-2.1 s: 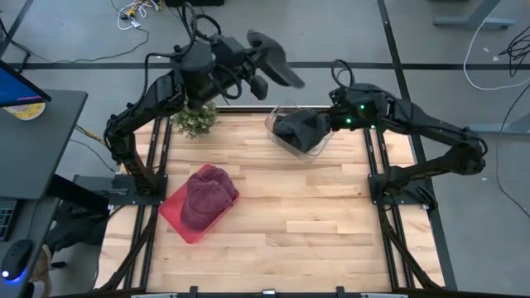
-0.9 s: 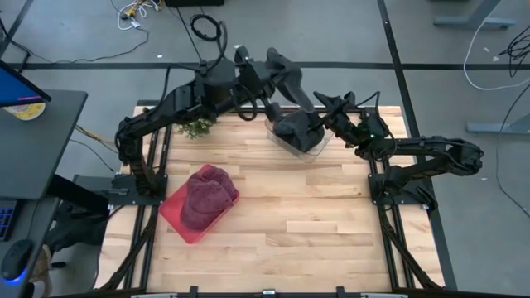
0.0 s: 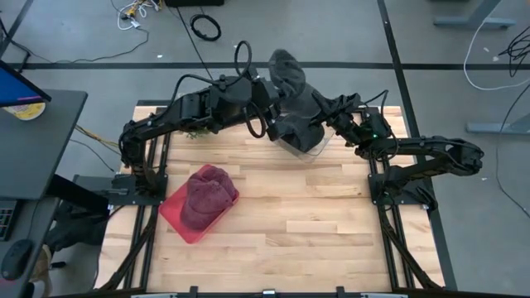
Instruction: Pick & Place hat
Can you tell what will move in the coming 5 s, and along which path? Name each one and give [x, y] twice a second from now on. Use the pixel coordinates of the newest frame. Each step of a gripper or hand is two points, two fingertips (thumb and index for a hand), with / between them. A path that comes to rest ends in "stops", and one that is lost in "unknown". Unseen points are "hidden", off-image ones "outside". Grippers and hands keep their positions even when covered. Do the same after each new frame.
dark grey cap: [293, 84] [296, 80] [297, 86] [298, 101] [299, 115] [298, 121] [297, 127] [296, 132] [296, 132] stops
robot's left gripper: [290, 93]/[292, 98] [287, 93]/[296, 110] [255, 77]/[272, 98] [250, 77]/[268, 97] [250, 77]/[268, 97] [251, 78]/[269, 98] [251, 79]/[269, 98] [252, 80]/[270, 99] [256, 85]/[273, 105] stops
robot's right gripper: [311, 95]/[311, 95] [312, 93]/[312, 93] [330, 93]/[330, 93] [320, 104]/[320, 104] [314, 117]/[314, 117] [309, 125]/[309, 125] [305, 133]/[305, 133] [301, 139]/[301, 139] [299, 139]/[299, 139] [300, 138]/[308, 131] [306, 131]/[315, 123]

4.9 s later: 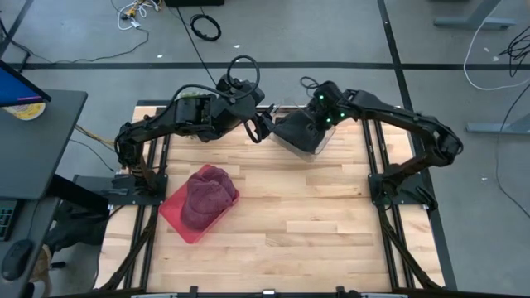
robot's left gripper: [255, 86]/[273, 105] [254, 87]/[271, 106] [269, 118]/[276, 131] [289, 159]/[289, 159] [243, 150]/[243, 150] [204, 157]/[204, 157] [196, 160]/[196, 160] [199, 164]/[199, 164] [206, 168]/[206, 168] stops
robot's right gripper: [303, 134]/[312, 125] [326, 122]/[334, 116] [336, 150]/[336, 149] [334, 156]/[335, 156] [333, 153]/[333, 153] [332, 153]/[332, 152] [332, 153]/[332, 152] [332, 153]/[332, 153] [332, 153]/[332, 153] [333, 154]/[333, 153] [343, 151]/[344, 151]

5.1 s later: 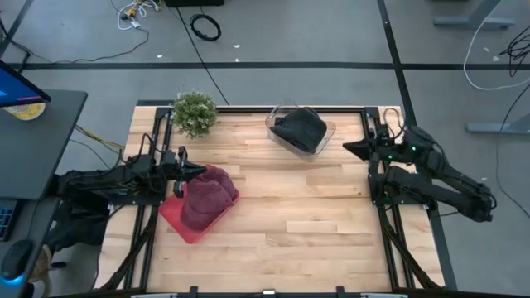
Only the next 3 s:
human hand: outside outside outside [0, 262]/[8, 252] [0, 255]/[11, 243] stops
robot's right gripper: [342, 147]/[342, 147] [342, 161]/[341, 161] [346, 160]/[346, 160] [343, 164]/[343, 164] [330, 175]/[330, 175] stops

